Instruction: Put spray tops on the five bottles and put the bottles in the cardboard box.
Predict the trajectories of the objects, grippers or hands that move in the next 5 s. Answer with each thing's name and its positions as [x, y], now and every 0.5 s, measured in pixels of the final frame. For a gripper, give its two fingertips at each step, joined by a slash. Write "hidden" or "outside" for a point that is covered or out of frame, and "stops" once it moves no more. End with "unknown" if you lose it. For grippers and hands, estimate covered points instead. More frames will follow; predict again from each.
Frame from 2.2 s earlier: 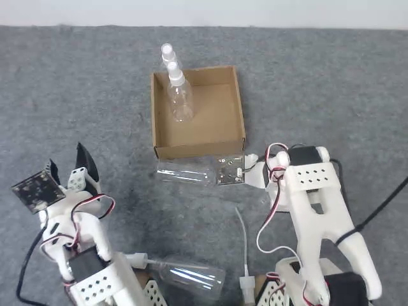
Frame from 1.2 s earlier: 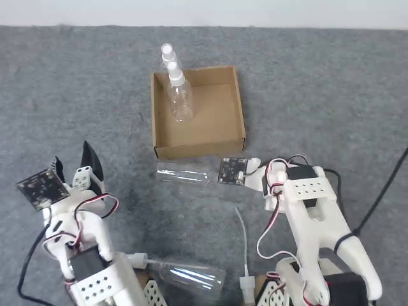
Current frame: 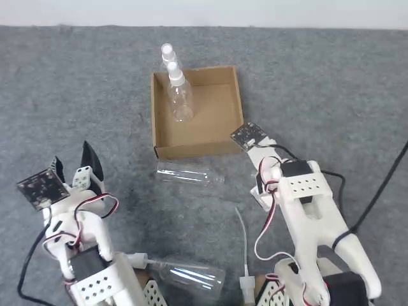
clear plastic bottle: hidden hidden hidden hidden hidden [280, 190] [280, 190] [279, 189] [278, 172] hidden [293, 150]
right gripper: [271, 205]/[295, 185] [272, 206]/[294, 184] [270, 206]/[290, 181] [271, 203]/[287, 176] [274, 204]/[286, 176] [277, 202]/[288, 178] [278, 201]/[289, 180] [277, 200]/[290, 180] [273, 183]/[290, 164] [269, 163]/[290, 146] [275, 157]/[300, 143]

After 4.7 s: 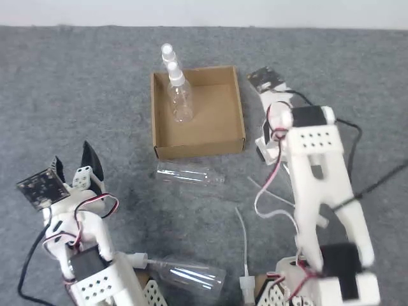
clear plastic bottle: hidden [293, 150] [335, 180] [344, 217] [351, 232] [346, 232] [320, 217] [283, 217] [255, 211] [238, 208] [229, 183]
white spray top with tube: [296, 207] [296, 207] [296, 207] [296, 207] [294, 208] [288, 218] [286, 220] [256, 221] [245, 225] [235, 231] [235, 231]
white spray top with tube: [245, 266] [245, 266] [245, 266] [245, 266] [245, 266] [245, 266] [245, 266] [245, 266] [244, 266] [237, 268] [237, 268]
right gripper: [266, 156]/[290, 142] [280, 157]/[307, 144] [324, 188]/[349, 172] [337, 229]/[358, 210] [346, 244]/[365, 224] [339, 244]/[358, 224] [312, 229]/[331, 208] [279, 230]/[295, 207] [251, 223]/[266, 200] [233, 220]/[249, 197] [222, 198]/[244, 177]

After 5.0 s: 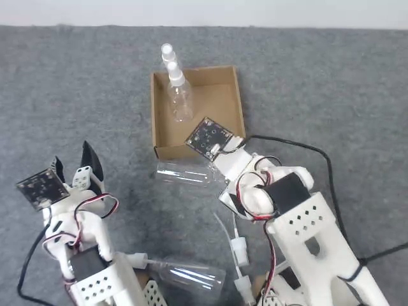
clear plastic bottle: [229, 183] [266, 160] [293, 155] [316, 152] [335, 150] [343, 151] [371, 156] [380, 157] stops
white spray top with tube: [237, 268] [237, 268] [237, 268] [237, 268] [237, 268] [237, 268] [237, 268] [237, 268] [241, 268] [244, 267] [248, 251]
clear plastic bottle: [189, 175] [189, 175] [189, 175] [189, 175] [189, 175] [189, 175] [189, 175] [189, 175] [189, 175] [189, 175] [180, 188]
left gripper: [56, 156]/[85, 141] [65, 153]/[95, 140] [96, 154]/[126, 150] [143, 169]/[172, 180] [185, 187]/[210, 211] [209, 217]/[218, 248] [224, 228]/[224, 260] [234, 231]/[229, 263] [240, 232]/[233, 259] [244, 237]/[238, 252] [238, 224]/[235, 235]
right gripper: [222, 198]/[244, 177] [252, 169]/[281, 156] [274, 157]/[307, 151] [299, 150]/[331, 151] [320, 144]/[352, 151] [326, 146]/[358, 153] [356, 149]/[386, 161] [365, 150]/[395, 164] stops

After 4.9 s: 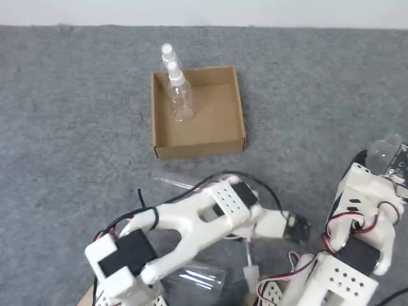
clear plastic bottle: [380, 157] [380, 157] [380, 157] [383, 158] [386, 159] [386, 159] [386, 159] [386, 159] [386, 159] [389, 161] [393, 163]
white spray top with tube: [248, 255] [247, 233] [240, 230] [234, 230] [232, 233] stops
clear plastic bottle: [182, 185] [172, 200] [171, 208] [169, 215] [168, 216] stops
left gripper: [241, 228]/[238, 240] [225, 208]/[224, 218] [215, 204]/[213, 218] [217, 203]/[218, 223] [232, 205]/[236, 229] [239, 205]/[242, 228] [246, 205]/[248, 227] [244, 203]/[246, 219] [234, 196]/[236, 211] [236, 194]/[241, 215] [246, 197]/[255, 223]
right gripper: [365, 150]/[395, 164] [365, 150]/[395, 164] [365, 150]/[395, 164] [368, 151]/[397, 165] [372, 152]/[400, 167] [372, 152]/[400, 167] [372, 152]/[400, 167] [372, 152]/[400, 167] [372, 152]/[400, 167] [374, 153]/[402, 168] [379, 154]/[405, 171]

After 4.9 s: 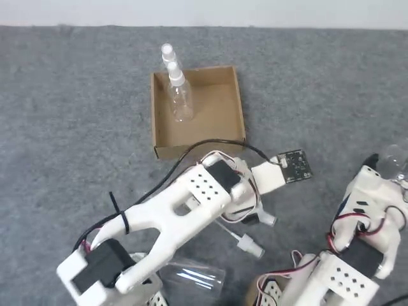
clear plastic bottle: [392, 163] [396, 166] [399, 170] [402, 173] [402, 173] [402, 173] [398, 168] [385, 158] [365, 149] [321, 145] [283, 144]
white spray top with tube: [244, 208] hidden hidden hidden hidden hidden hidden hidden [233, 156] [228, 131] [213, 108]
left gripper: [245, 196]/[254, 222] [251, 200]/[258, 227] [256, 204]/[261, 232] [260, 207]/[263, 235] [261, 208]/[263, 228] [262, 209]/[263, 222] [256, 185]/[258, 196] [247, 156]/[253, 165] [246, 132]/[254, 138] [228, 113]/[243, 118] [202, 94]/[222, 95]
right gripper: [377, 154]/[405, 170] [384, 156]/[406, 174] [390, 159]/[407, 178] [395, 161]/[407, 182] [394, 161]/[407, 181] [393, 160]/[407, 181] [387, 157]/[407, 176] [370, 149]/[398, 164] [347, 140]/[379, 150] [303, 141]/[336, 145] [266, 144]/[300, 142]

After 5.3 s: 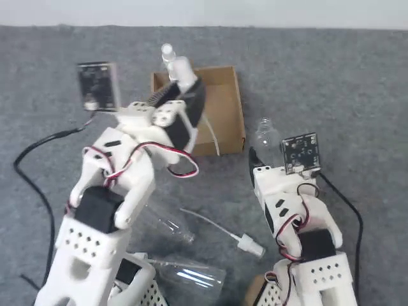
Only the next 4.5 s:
clear plastic bottle: [268, 146] [244, 150] [238, 151] [237, 152] [224, 157] [221, 159] [221, 159] [219, 160] [216, 164] [214, 168]
white spray top with tube: [195, 97] [156, 83] [144, 88] [132, 97] [138, 122] [136, 120] [145, 121] [169, 129] [178, 135] [182, 139]
left gripper: [179, 81]/[200, 78] [140, 70]/[156, 62] [121, 77]/[134, 69] [108, 85]/[119, 79] [115, 112]/[127, 105] [112, 111]/[125, 105] [122, 111]/[136, 105] [150, 119]/[166, 114] [161, 124]/[178, 120] [166, 127]/[184, 124]
right gripper: [251, 147]/[284, 142] [229, 151]/[258, 142] [221, 152]/[250, 142] [220, 152]/[249, 142] [207, 158]/[233, 138] [202, 160]/[228, 140] [202, 160]/[228, 140] [201, 162]/[226, 141] [199, 166]/[224, 146] [197, 171]/[223, 151]

